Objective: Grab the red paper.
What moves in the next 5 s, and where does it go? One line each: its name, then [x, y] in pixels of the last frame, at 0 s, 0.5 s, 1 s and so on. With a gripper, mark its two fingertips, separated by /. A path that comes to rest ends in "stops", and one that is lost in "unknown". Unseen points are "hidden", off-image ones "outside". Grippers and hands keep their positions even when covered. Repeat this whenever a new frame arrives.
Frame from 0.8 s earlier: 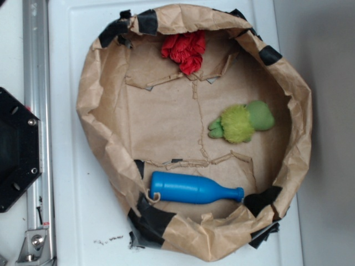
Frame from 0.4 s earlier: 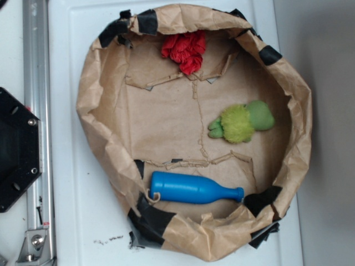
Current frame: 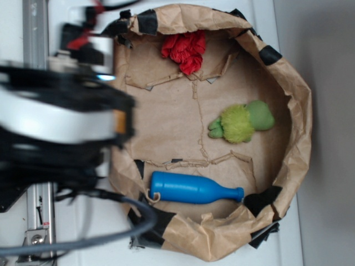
robot's right gripper: [105, 62]/[104, 134] [224, 58]/[201, 120] [227, 59]/[198, 117] [232, 56]/[185, 88] [230, 55]/[181, 70] [217, 86]/[166, 96] [215, 73]/[166, 81] [207, 54]/[162, 61] [202, 40]/[157, 49] [198, 26]/[163, 37] [200, 49]/[177, 59]

